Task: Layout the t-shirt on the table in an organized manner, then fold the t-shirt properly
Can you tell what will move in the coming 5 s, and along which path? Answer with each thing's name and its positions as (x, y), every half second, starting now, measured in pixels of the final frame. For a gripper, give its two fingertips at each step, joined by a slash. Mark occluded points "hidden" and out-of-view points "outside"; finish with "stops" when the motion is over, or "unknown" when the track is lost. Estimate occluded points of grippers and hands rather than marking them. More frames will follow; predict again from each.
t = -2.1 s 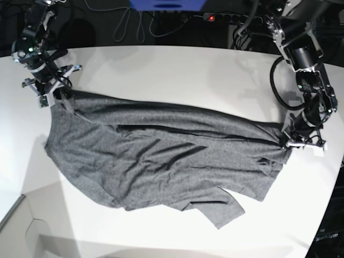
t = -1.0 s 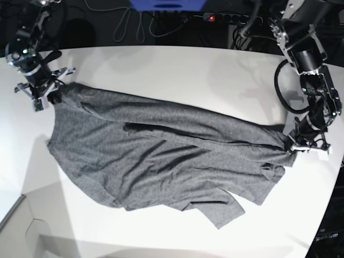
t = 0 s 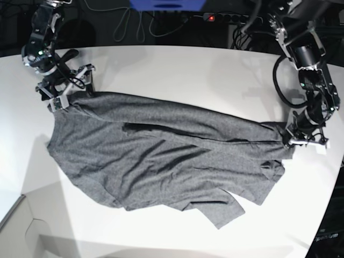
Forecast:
grey long-sleeved t-shirt: (160, 152) (160, 152) (160, 151) (162, 145) (165, 133) (167, 122) (169, 121) (172, 120) stops
robot's left gripper: (287, 145)/(286, 146) (287, 143)/(286, 144) (287, 143)/(286, 144) (291, 130)/(290, 131) (302, 100)/(302, 101) (306, 87)/(305, 88) (304, 83)/(303, 84) (313, 82)/(313, 83) (313, 80)/(309, 87) (330, 90)/(326, 98) (315, 127)/(309, 135)
robot's right gripper: (93, 92)/(70, 99) (93, 93)/(70, 99) (84, 94)/(79, 95) (79, 80)/(78, 80) (75, 63)/(74, 64) (77, 51)/(75, 52) (87, 50)/(82, 52) (88, 50)/(78, 54) (79, 50)/(68, 54) (57, 58)/(40, 62) (58, 68)/(41, 73)

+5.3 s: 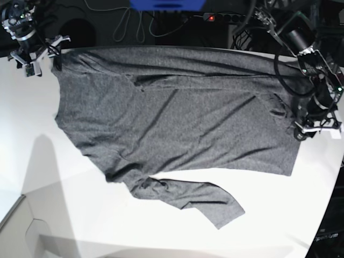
robot's left gripper: (305, 130)/(298, 139) (293, 127)/(290, 131) (316, 125)/(316, 126) (323, 95)/(323, 95) (324, 89)/(319, 97) (324, 151)/(318, 160) (299, 172)/(289, 179) (290, 169)/(280, 174) (290, 162)/(284, 165) (288, 163)/(288, 163) (290, 158)/(290, 158)
robot's right gripper: (59, 68)/(42, 72) (59, 66)/(42, 71) (60, 65)/(43, 70) (64, 64)/(47, 68) (63, 67)/(46, 71) (58, 130)/(40, 132) (74, 150)/(57, 155) (74, 148)/(56, 152) (99, 157)/(83, 162) (115, 163)/(100, 167) (108, 161)/(105, 161)

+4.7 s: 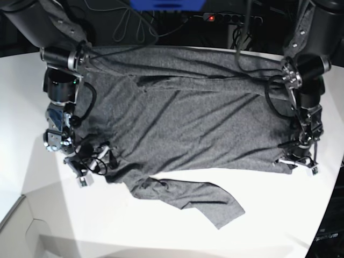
grey long-sleeved t-shirt: (175, 118) (176, 118) (176, 117) (179, 110) (179, 104) (177, 102) stops
robot's left gripper: (288, 162)/(288, 162) (291, 155)/(291, 155) (298, 155)/(298, 155) (314, 152)/(313, 153) (320, 125)/(320, 125) (329, 111)/(328, 111) (336, 115)/(336, 115) (328, 107)/(320, 113) (313, 117)/(304, 123) (308, 111)/(299, 117) (304, 113)/(304, 114)
robot's right gripper: (114, 164)/(100, 167) (106, 160)/(106, 160) (95, 157)/(94, 158) (89, 145)/(88, 146) (93, 108)/(92, 109) (86, 100)/(85, 101) (84, 96)/(83, 97) (84, 96)/(83, 96) (84, 97)/(83, 97) stops

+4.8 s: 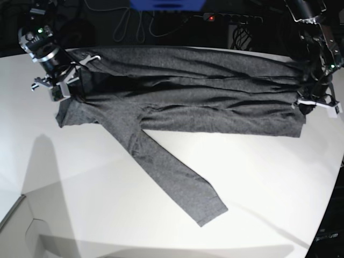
grey long-sleeved t-shirt: (177, 102) (178, 102) (180, 102) (178, 100) (175, 98) (173, 96) (173, 95) (173, 94) (172, 92) (171, 91) (170, 94)
robot's left gripper: (304, 113)/(303, 113) (313, 138)/(312, 138) (319, 139)/(318, 139) (335, 121)/(334, 122) (329, 106)/(328, 107) (308, 99)/(307, 99) (310, 107)/(310, 108) (317, 116)/(316, 117) (316, 116)/(315, 117) (315, 115)/(314, 116) (309, 107)/(309, 107)
robot's right gripper: (84, 99)/(82, 100) (84, 99)/(82, 100) (84, 99)/(83, 100) (84, 100)/(83, 100) (84, 91)/(83, 92) (78, 83)/(77, 84) (79, 70)/(78, 70) (94, 57)/(93, 57) (85, 60)/(84, 60) (89, 47)/(88, 48) (92, 66)/(91, 66)

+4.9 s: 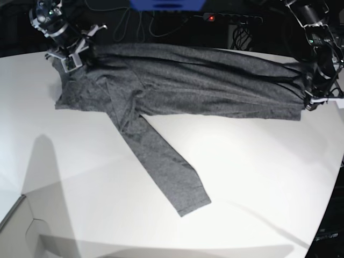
grey long-sleeved t-shirt: (171, 91) (168, 105) (168, 106) (168, 106) (168, 106) (168, 106) (168, 106) (168, 106) (171, 105) (174, 103) (177, 102)
robot's left gripper: (309, 107)/(309, 108) (309, 107)/(309, 107) (309, 106)/(309, 107) (308, 104)/(308, 105) (310, 100)/(306, 106) stops
robot's right gripper: (93, 60)/(92, 60) (84, 90)/(83, 90) (70, 78)/(69, 79) (72, 114)/(64, 117) (125, 147)/(111, 156) (141, 148)/(129, 156) (138, 155)/(126, 161) (138, 153)/(126, 160) (130, 153)/(129, 154) (158, 143)/(157, 144) (187, 92)/(186, 93)

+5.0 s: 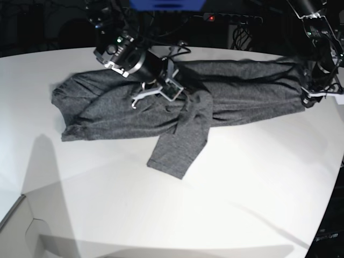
robot's left gripper: (311, 101)/(306, 107) (316, 108)/(310, 114) (323, 148)/(312, 159) (209, 171)/(192, 177) (184, 168)/(166, 166) (189, 165)/(188, 165) (269, 155)/(269, 155) (324, 111)/(324, 111) (323, 104)/(323, 104) (322, 89)/(318, 94) (323, 74)/(318, 83)
robot's right gripper: (187, 92)/(186, 93) (178, 79)/(169, 92) (114, 99)/(102, 107) (97, 94)/(85, 102) (98, 95)/(86, 103) (99, 96)/(86, 103) (100, 96)/(88, 104) (111, 94)/(100, 102) (112, 90)/(101, 98) (112, 90)/(101, 98) (115, 91)/(103, 98)

